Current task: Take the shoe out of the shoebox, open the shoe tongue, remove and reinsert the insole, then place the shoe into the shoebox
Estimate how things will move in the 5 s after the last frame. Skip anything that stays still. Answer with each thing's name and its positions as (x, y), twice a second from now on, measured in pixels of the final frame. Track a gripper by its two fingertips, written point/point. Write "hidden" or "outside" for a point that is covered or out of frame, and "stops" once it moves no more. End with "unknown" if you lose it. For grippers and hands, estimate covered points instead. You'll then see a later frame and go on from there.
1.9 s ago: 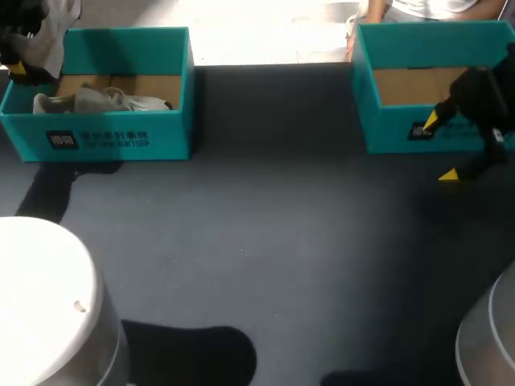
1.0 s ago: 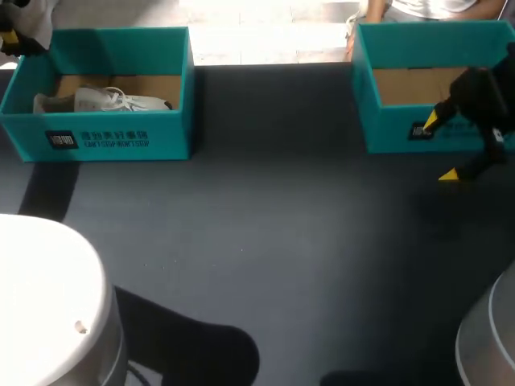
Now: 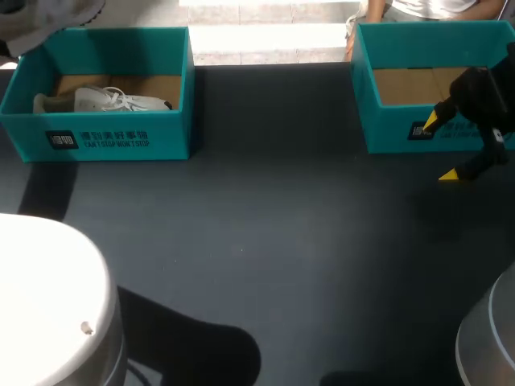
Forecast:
beige sneaker: (45, 12) (66, 21) (74, 23) (79, 41) (93, 62) (104, 69) (97, 55) (108, 67) (114, 74) stops
robot's left gripper: outside outside (5, 32)/outside (14, 44)/(7, 43) (33, 64)/(27, 63) (50, 76)/(44, 75) (44, 65)/(38, 65) (53, 72)/(47, 72) (58, 81)/(52, 81) (72, 78)/(45, 77) (69, 58)/(35, 61)

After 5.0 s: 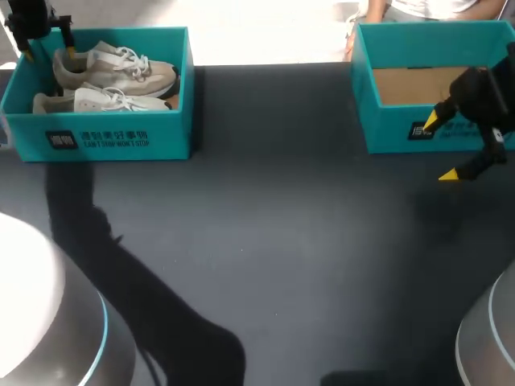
robot's left gripper: (69, 58)/(35, 61) (61, 51)/(22, 54) (60, 58)/(19, 61) (50, 77)/(5, 78) (47, 82)/(2, 82) (48, 89)/(5, 88) (56, 106)/(17, 105) (50, 112)/(29, 111) (45, 117)/(25, 117) (48, 127)/(32, 126) (31, 119)/(24, 118)

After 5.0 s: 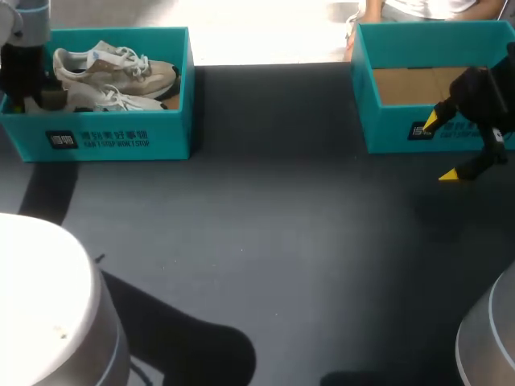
white sneaker with black logo: (95, 109) (80, 87) (66, 65) (75, 72) (91, 86) (122, 114) (134, 128) (171, 154) (230, 176) (241, 189) (252, 203)
robot's left gripper: (31, 119)/(24, 118) (6, 83)/outside outside outside (15, 101)/(6, 101) (52, 139)/(42, 139) (53, 143)/(43, 143) (89, 168)/(80, 167) (145, 186)/(136, 186) (157, 195)/(149, 195) (167, 206)/(159, 205)

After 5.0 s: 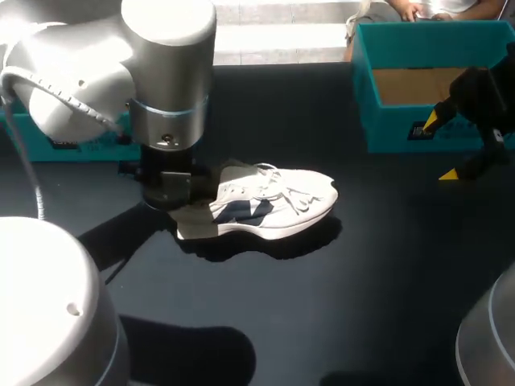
white sneaker with black logo: (252, 203) (258, 217) (265, 232) stops
robot's left gripper: (167, 206)/(159, 205) (188, 228)/(181, 228) (193, 239)/(185, 238) (211, 220)/(171, 222) (176, 187)/(130, 202) (156, 176)/(115, 202) (150, 180)/(112, 210) (128, 182)/(100, 219) (121, 192)/(98, 231) (108, 210)/(100, 246) (109, 211)/(103, 248)

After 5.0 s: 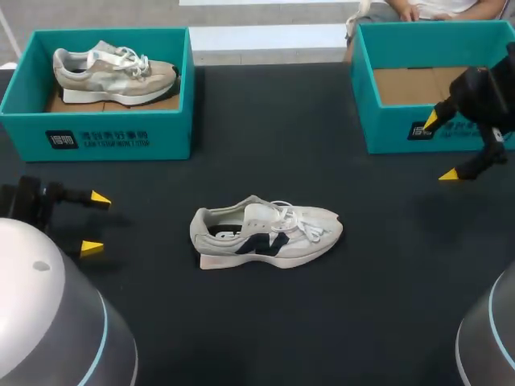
robot's left gripper: (109, 211)/(103, 248) (147, 214)/(144, 251) (180, 219)/(181, 256) (182, 218)/(183, 254) (199, 223)/(199, 260) (212, 225)/(214, 261) (215, 229)/(218, 259) stops
robot's right gripper: (442, 181)/(427, 137) (442, 181)/(427, 137) (442, 181)/(427, 137) (442, 181)/(427, 137) (442, 181)/(427, 137) (442, 181)/(427, 137) (442, 181)/(427, 137) (441, 180)/(428, 136) (379, 176)/(390, 136) (362, 173)/(388, 139) (320, 203)/(362, 183)

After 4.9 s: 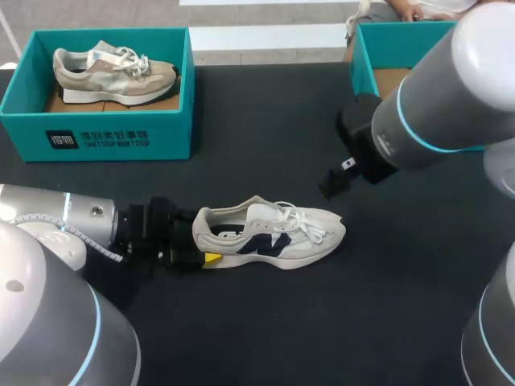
robot's right gripper: (328, 194)/(367, 171) (295, 210)/(341, 201) (278, 198)/(325, 200) (253, 215)/(298, 215) (240, 221)/(285, 220) (230, 224)/(274, 221) (249, 228)/(275, 224) (275, 212)/(276, 212) (285, 199)/(285, 199) (289, 192)/(289, 192) (303, 191)/(303, 191)

